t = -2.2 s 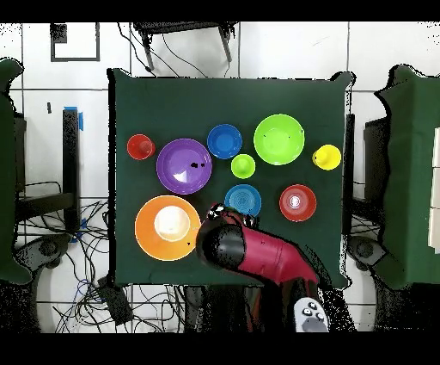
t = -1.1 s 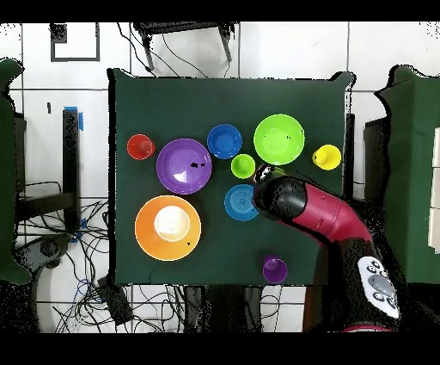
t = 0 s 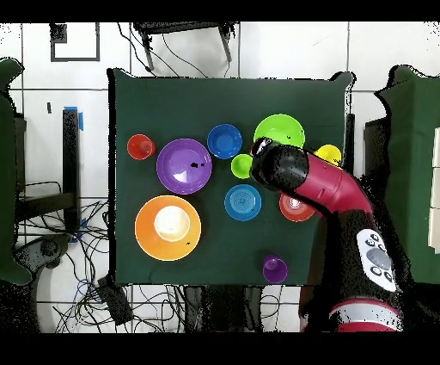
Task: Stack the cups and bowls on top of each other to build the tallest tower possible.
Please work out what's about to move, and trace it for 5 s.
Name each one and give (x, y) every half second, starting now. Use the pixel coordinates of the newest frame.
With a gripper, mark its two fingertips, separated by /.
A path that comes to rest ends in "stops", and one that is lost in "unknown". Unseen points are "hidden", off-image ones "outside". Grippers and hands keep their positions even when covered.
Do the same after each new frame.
gripper: (266, 146)/(279, 154) (267, 125)/(279, 132) (261, 114)/(272, 121) (248, 103)/(260, 111) (248, 109)/(259, 116) (252, 119)/(263, 126) (259, 124)/(269, 131) (261, 123)/(272, 130) (262, 123)/(273, 130) (263, 125)/(274, 132) (260, 129)/(270, 136)

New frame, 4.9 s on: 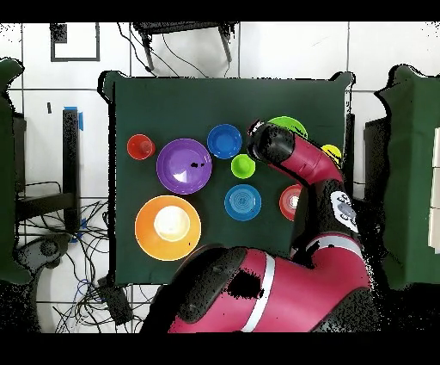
large green bowl: (283, 141) (284, 141) (283, 141) (283, 141) (282, 140) (281, 138) (281, 138) (281, 138) (279, 136) (275, 135) (272, 139)
gripper: (261, 128)/(271, 136) (255, 132)/(265, 139) (261, 130)/(263, 131) (262, 129)/(263, 130) (262, 128)/(263, 129) (262, 125)/(262, 125) (263, 123)/(263, 123) (262, 123)/(262, 123) (255, 121)/(264, 128) (248, 128)/(258, 136) (246, 132)/(256, 139)

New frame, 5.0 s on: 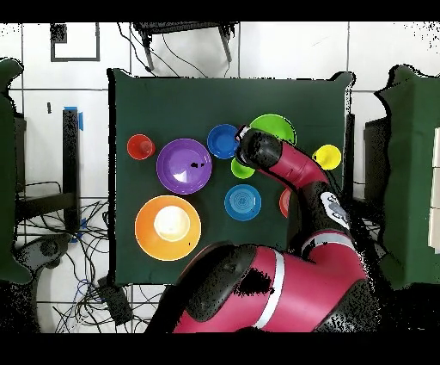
large green bowl: (272, 139) (272, 137) (274, 135) (276, 135) (276, 135) (276, 135) (276, 135) (276, 136) (277, 136) (278, 136) (281, 132)
gripper: (246, 132)/(256, 139) (246, 132)/(256, 139) (246, 131)/(256, 138) (244, 127)/(254, 134) (244, 126)/(255, 133) (243, 129)/(254, 136) (243, 130)/(254, 137) (252, 130)/(253, 131) (253, 129)/(254, 130) (257, 127)/(257, 127) (262, 118)/(262, 118)

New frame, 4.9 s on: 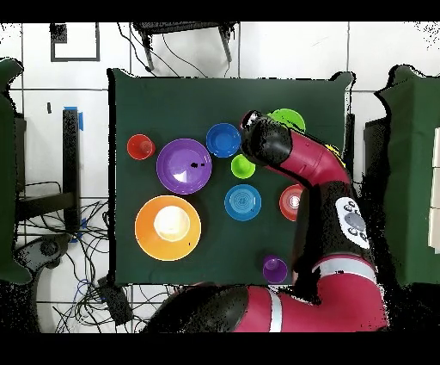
large green bowl: (281, 134) (279, 118) (266, 116) (238, 127) (208, 148) (180, 165) (157, 176) (137, 188) (129, 197) (132, 194) (139, 181)
gripper: (262, 121)/(262, 121) (261, 102)/(261, 102) (248, 97)/(248, 97) (224, 109)/(224, 109) (195, 133)/(195, 133) (170, 151)/(170, 151) (152, 166)/(152, 166) (136, 176)/(136, 176) (134, 185)/(134, 185) (138, 186)/(138, 186) (147, 170)/(147, 170)

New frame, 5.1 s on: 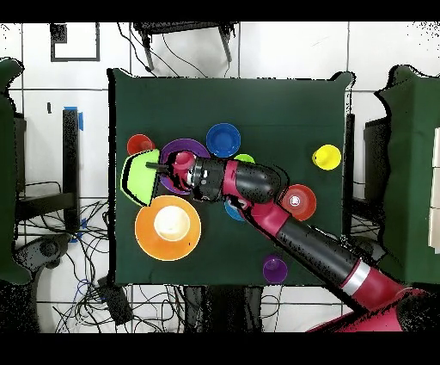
large green bowl: (142, 177) (150, 165) (160, 158) (168, 165) (182, 180) (186, 190) (174, 189) (175, 181) (183, 172) (186, 164) (184, 163)
gripper: (150, 163)/(150, 163) (161, 150)/(161, 150) (171, 143)/(171, 143) (179, 150)/(179, 150) (195, 166)/(195, 166) (201, 180)/(201, 180) (185, 174)/(185, 174) (185, 169)/(185, 169) (197, 156)/(197, 156) (199, 148)/(199, 148) (195, 149)/(195, 149)

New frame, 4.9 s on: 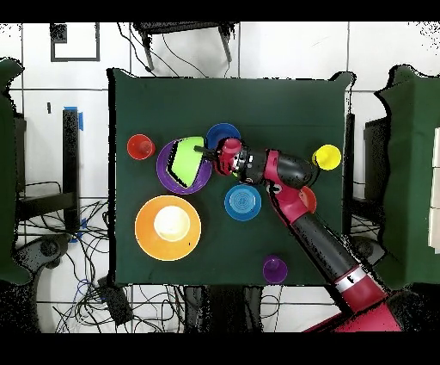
large green bowl: (186, 161) (180, 167) (176, 180) (179, 178) (180, 179) (181, 178) (178, 176) (177, 175) (178, 174) (183, 172) (178, 172)
light blue bowl: (243, 202) (243, 202) (242, 205) (237, 203) (222, 207) (220, 202) stops
red bowl: (298, 202) (298, 202) (298, 204) (297, 200) (301, 196) (311, 191) stops
gripper: (197, 148)/(197, 148) (190, 154)/(190, 154) (189, 166)/(189, 166) (192, 164)/(192, 164) (195, 165)/(195, 165) (195, 164)/(195, 164) (192, 163)/(192, 163) (192, 162)/(192, 162) (193, 162)/(193, 162) (194, 157)/(191, 166) (194, 157)/(190, 166)

